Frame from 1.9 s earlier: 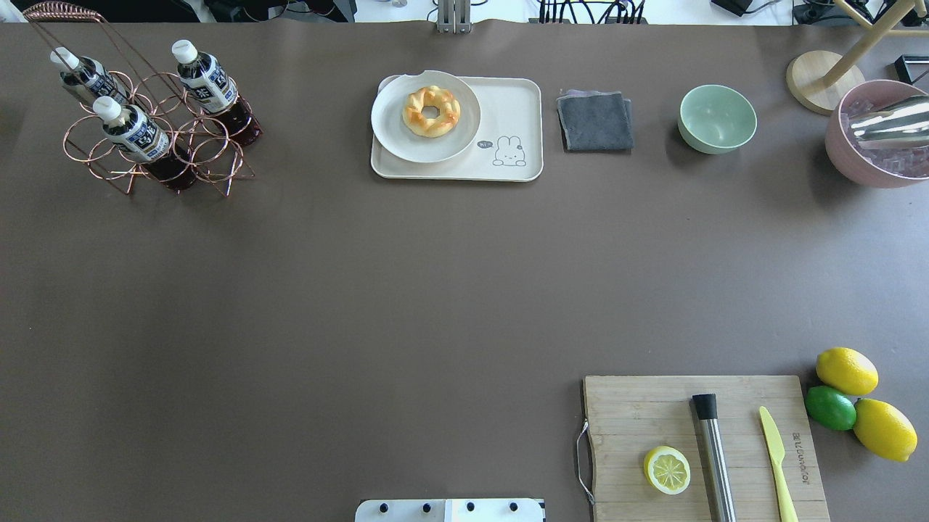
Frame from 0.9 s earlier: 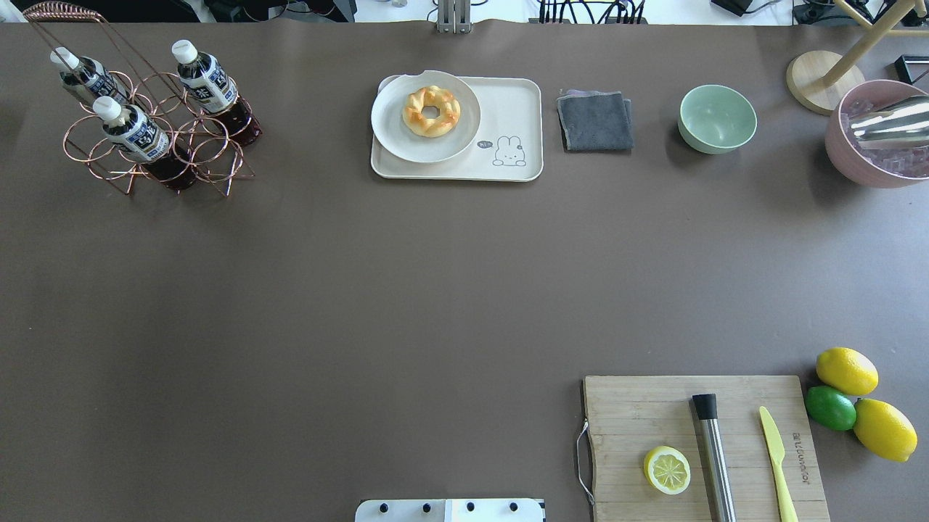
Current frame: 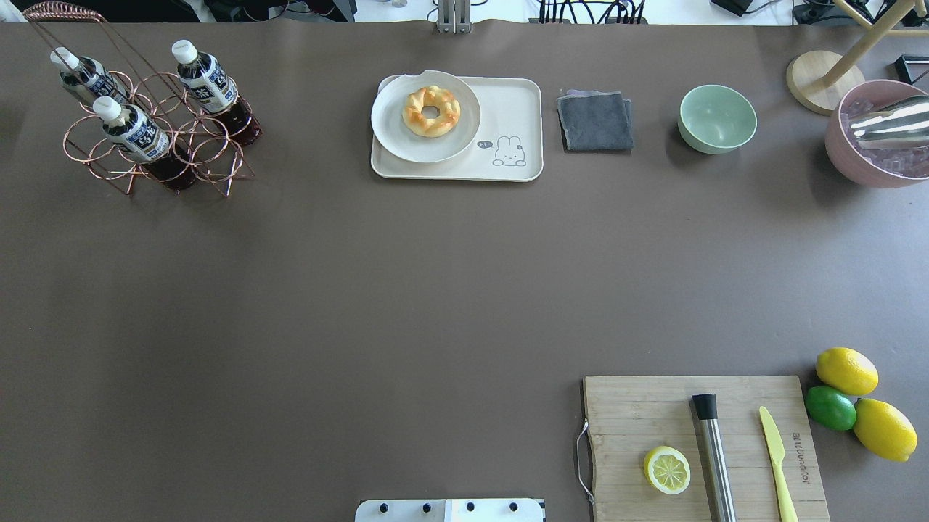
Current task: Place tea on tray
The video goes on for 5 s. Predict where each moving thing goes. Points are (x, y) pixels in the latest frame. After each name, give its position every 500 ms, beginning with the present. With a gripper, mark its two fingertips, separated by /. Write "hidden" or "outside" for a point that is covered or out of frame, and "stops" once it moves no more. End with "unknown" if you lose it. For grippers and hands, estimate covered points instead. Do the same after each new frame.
robot's left gripper: outside outside outside (2, 93)/(62, 100) (46, 84)/(107, 96) (63, 83)/(120, 95) (60, 84)/(116, 94) (67, 83)/(116, 91) (77, 84)/(126, 92) (78, 90)/(125, 99) (77, 98)/(122, 106)

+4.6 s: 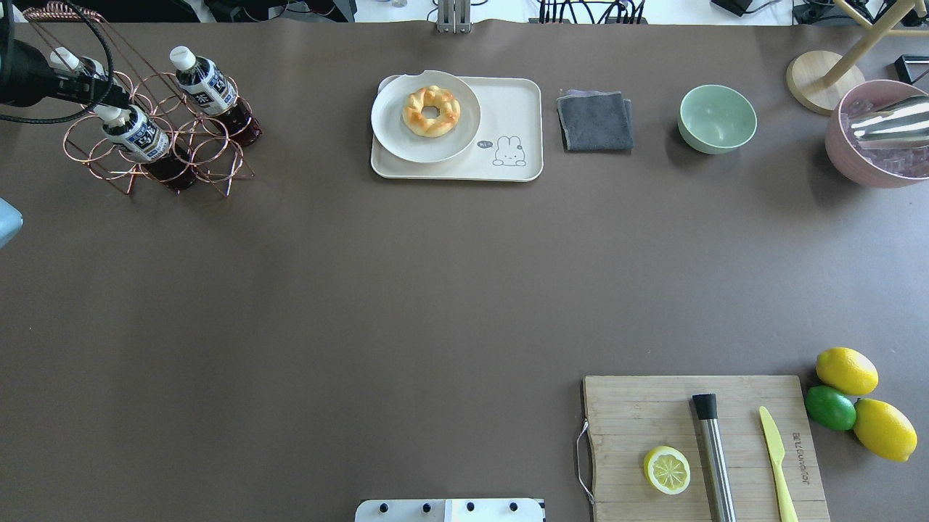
tea bottle with white cap: (147, 144) (147, 144) (146, 142) (141, 131) (136, 120) (115, 99) (68, 71) (155, 136) (275, 195) (388, 251) hidden
robot's left gripper: (77, 92)/(124, 101) (80, 99)/(121, 106) (90, 101)/(119, 106) (100, 100)/(119, 103) (105, 84)/(125, 88) (53, 28)/(76, 33) outside (78, 60)/(103, 63) (233, 138)/(259, 140) (366, 206)/(391, 206) (428, 240)/(452, 240)

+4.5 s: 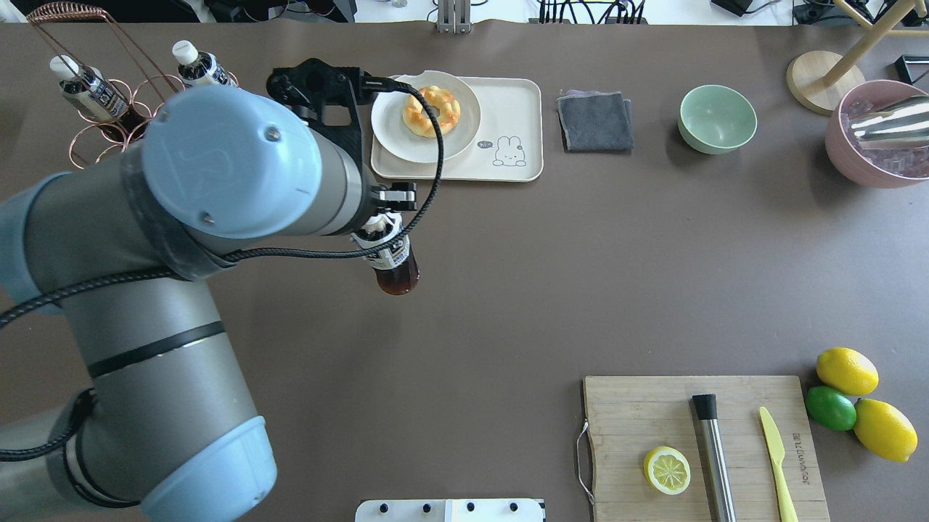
tea bottle with white cap: (388, 251) hidden hidden hidden hidden (457, 297) stops
robot's left gripper: (359, 203)/(384, 203) (426, 238)/(450, 238) (441, 262)/(464, 262) (443, 263)/(469, 263) (424, 262)/(493, 262) (392, 226)/(463, 228) (310, 175)/(377, 174) (193, 145)/(255, 142) (86, 148)/(150, 150) outside/(9, 144) outside
robot's right gripper: outside outside outside outside outside outside outside outside outside (843, 77)/(909, 95) (690, 94)/(756, 115)

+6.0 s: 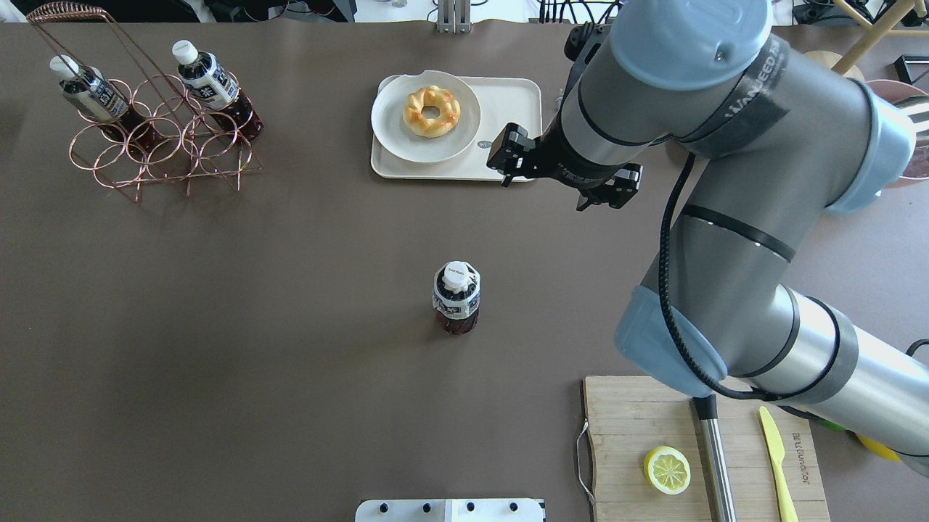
tea bottle with white cap: (457, 297) (457, 297) (457, 297) (457, 297) (457, 297) (457, 297) (457, 291) (456, 283) (474, 245) (519, 158) (529, 101)
robot's right gripper: (512, 177)/(581, 199) (444, 221)/(516, 240) (424, 252)/(494, 266) (429, 268)/(491, 279) (432, 272)/(490, 282) (444, 273)/(486, 280) (439, 271)/(478, 278) (449, 254)/(472, 258) (462, 208)/(487, 214) (523, 108)/(547, 112) (525, 35)/(548, 38)

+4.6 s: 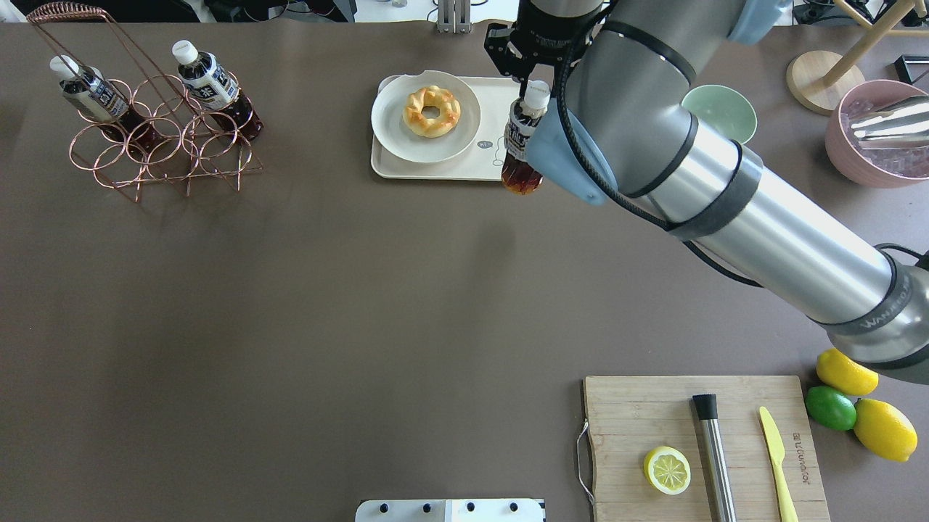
tea bottle with white cap: (528, 139) (530, 91) (524, 89) (518, 94) stops
robot's right gripper: (527, 84)/(552, 88) (525, 34)/(547, 37) (520, 41)/(541, 44) (514, 46)/(534, 49) (500, 48)/(543, 53) (482, 28)/(543, 37) (547, 43)/(617, 53) (683, 117)/(757, 121) (866, 178)/outside outside outside

